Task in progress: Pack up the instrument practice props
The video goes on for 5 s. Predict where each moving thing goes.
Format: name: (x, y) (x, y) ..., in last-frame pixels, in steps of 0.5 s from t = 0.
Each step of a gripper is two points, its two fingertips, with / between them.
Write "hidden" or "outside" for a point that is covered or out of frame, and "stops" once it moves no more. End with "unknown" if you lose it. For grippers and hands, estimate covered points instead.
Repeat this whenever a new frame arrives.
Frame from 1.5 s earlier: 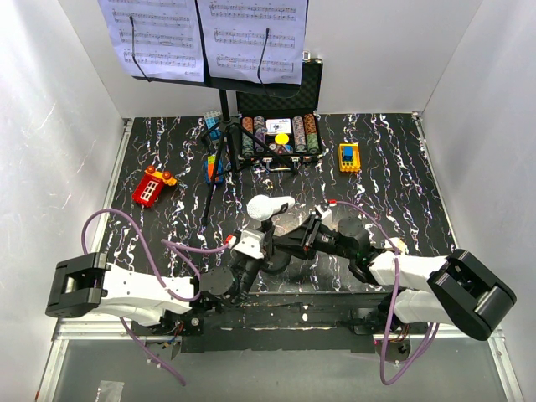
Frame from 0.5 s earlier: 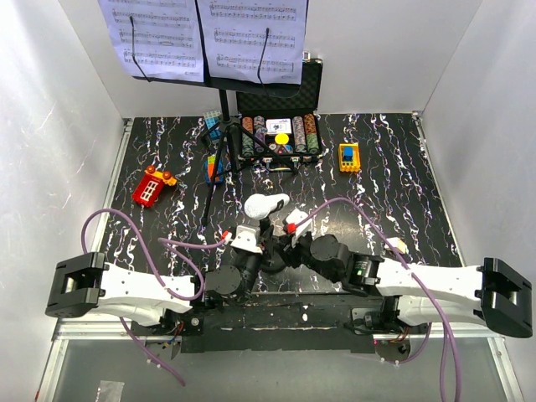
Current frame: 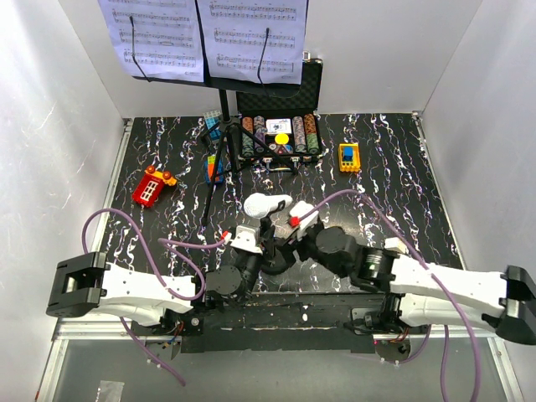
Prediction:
white microphone: (267, 204) (268, 204) (268, 204) (270, 205) (272, 205) (275, 206) (279, 217) (283, 222) (287, 225) stops
black round-base microphone stand: (273, 245) (273, 245) (274, 245) (274, 246) (275, 246) (275, 247) (281, 253) (283, 258) stops
robot's left gripper: (272, 229)/(274, 229) (273, 228)/(275, 229) (273, 228)/(276, 229) (273, 229)/(275, 230) (277, 230)/(279, 231) (278, 232)/(280, 233) (280, 239)/(282, 239) (279, 244)/(281, 245) (275, 241)/(290, 249) (267, 236)/(288, 248) (271, 234)/(295, 251)
robot's right gripper: (276, 242)/(296, 222) (282, 242)/(296, 239) (276, 245)/(282, 245) (279, 247)/(279, 247) (283, 245)/(283, 245) (283, 244)/(284, 244) (292, 236)/(316, 220) (290, 245)/(307, 241) (294, 245)/(312, 241) (300, 246)/(319, 243) (303, 245)/(322, 242)

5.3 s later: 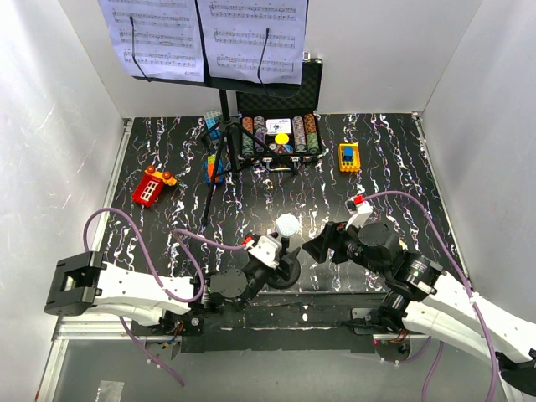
white microphone: (287, 225) (282, 231) (279, 235) (282, 234) (286, 233) (295, 226) (313, 217) (331, 208) (339, 210) (339, 221) (339, 231)
robot's left gripper: (281, 234)/(299, 246) (287, 233)/(291, 236) (278, 247)/(282, 250) (283, 248)/(287, 251) (287, 248)/(291, 251) (287, 247)/(291, 250) (288, 248)/(292, 251) (280, 250)/(296, 263) (273, 250)/(289, 265) (268, 265)/(280, 278) (274, 253)/(286, 264)
robot's right gripper: (304, 244)/(323, 241) (305, 246)/(324, 242) (302, 246)/(320, 232) (287, 253)/(301, 227) (282, 243)/(295, 220) (284, 231)/(292, 219) (307, 204)/(319, 195) (328, 203)/(341, 196) (331, 217)/(343, 211) (331, 226)/(343, 221) (332, 231)/(343, 226)

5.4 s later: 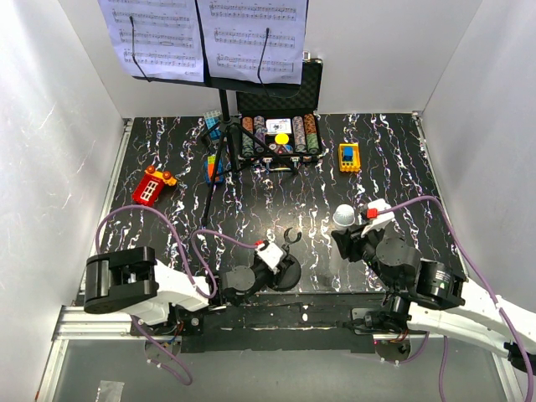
white microphone: (339, 237) (338, 239) (335, 241) (332, 241) (326, 241) (322, 241) (312, 238) (302, 237) (294, 240) (263, 237) (207, 256)
black round-base microphone stand: (285, 262) (248, 248) (206, 232) (170, 214) (167, 214) (162, 214) stops
robot's left gripper: (288, 255)/(292, 259) (264, 244)/(267, 246) (199, 217)/(204, 217) (153, 207)/(157, 205) (154, 210)/(162, 206) (150, 210)/(173, 196) (190, 188)/(215, 182) (277, 239)/(295, 251) (294, 246)/(305, 255) (278, 243)/(283, 246) (199, 256)/(206, 252)
robot's right gripper: (333, 232)/(345, 227) (335, 232)/(346, 228) (329, 234)/(340, 230) (325, 234)/(336, 228) (319, 235)/(329, 229) (315, 236)/(325, 230) (302, 234)/(312, 230) (296, 224)/(304, 223) (289, 224)/(296, 224) (287, 225)/(299, 225) (295, 233)/(310, 232)

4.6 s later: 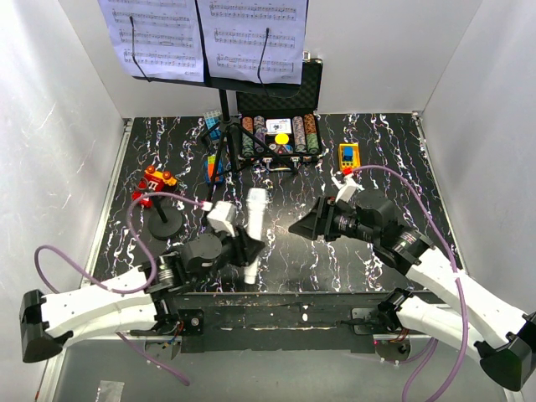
white microphone: (254, 235) (191, 264) (171, 260) (167, 253) (168, 250) (169, 254) (170, 259) (170, 260) (170, 256) stops
robot's left gripper: (255, 240)/(262, 241) (191, 260)/(198, 255) (177, 263)/(181, 256) (176, 261)/(178, 253) (176, 252)/(179, 241) (178, 260)/(184, 242) (185, 252)/(199, 231) (215, 191)/(238, 184) (203, 160)/(222, 157) (219, 159)/(223, 159) (220, 161)/(224, 161)
robot's right gripper: (290, 227)/(304, 227) (295, 233)/(310, 232) (297, 235)/(312, 234) (300, 237)/(315, 236) (302, 239)/(318, 237) (304, 239)/(321, 237) (305, 240)/(321, 238) (306, 240)/(323, 238) (311, 241)/(329, 238) (300, 208)/(318, 205) (276, 164)/(294, 156)

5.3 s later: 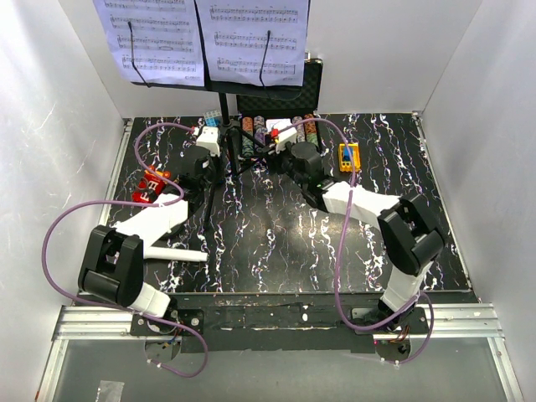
black tripod music stand: (223, 107) (225, 108) (234, 113) (249, 119) (263, 125) (273, 130) stops
sheet music page: (153, 41) (154, 42) (162, 46) (177, 52) (191, 58) (198, 61) stops
sheet music page: (254, 42) (257, 42) (269, 48) (286, 56) (304, 65) (318, 68) stops
robot's left gripper: (222, 163)/(225, 164) (224, 165)/(227, 165) (229, 171)/(232, 172) (231, 185)/(234, 186) (252, 196)/(254, 197) (259, 201)/(261, 202) (248, 207)/(264, 210) (231, 201)/(257, 206) (251, 177)/(267, 195) (281, 116)/(302, 136) (300, 110)/(318, 132)
robot's right gripper: (265, 154)/(280, 145) (256, 151)/(266, 143) (264, 149)/(264, 149) (269, 167)/(270, 166) (292, 183)/(292, 182) (299, 188)/(299, 187) (292, 203)/(308, 193) (320, 211)/(345, 203) (361, 194)/(384, 190) (365, 169)/(392, 163) (356, 135)/(387, 126)

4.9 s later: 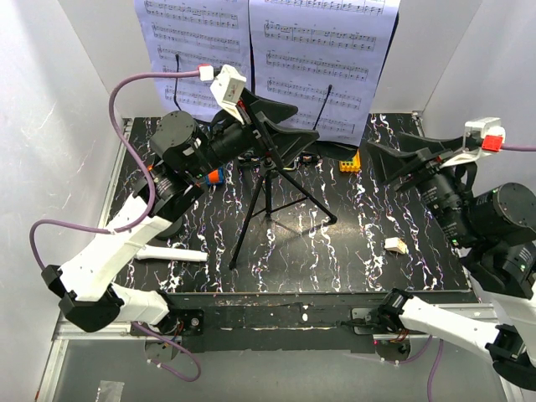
sheet music page: (317, 69) (317, 69) (319, 69) (322, 70) (324, 71) (323, 72) (361, 78) (401, 93) (422, 119) (436, 146) (416, 166)
robot's left gripper: (297, 109)/(316, 131) (303, 109)/(320, 131) (307, 110)/(322, 130) (313, 110)/(324, 126) (325, 116)/(330, 122) (327, 118)/(327, 118) (322, 119)/(322, 119) (316, 120)/(316, 120) (310, 121)/(310, 121) (307, 124)/(307, 124) (283, 131)/(301, 151)
robot's right gripper: (364, 142)/(394, 133) (337, 123)/(370, 114) (351, 120)/(367, 116) (359, 122)/(368, 119) (360, 122)/(364, 121) (361, 123)/(364, 122) (385, 137)/(385, 137) (406, 162)/(406, 162) (427, 189)/(427, 189) (441, 209)/(441, 209) (423, 217)/(423, 217)

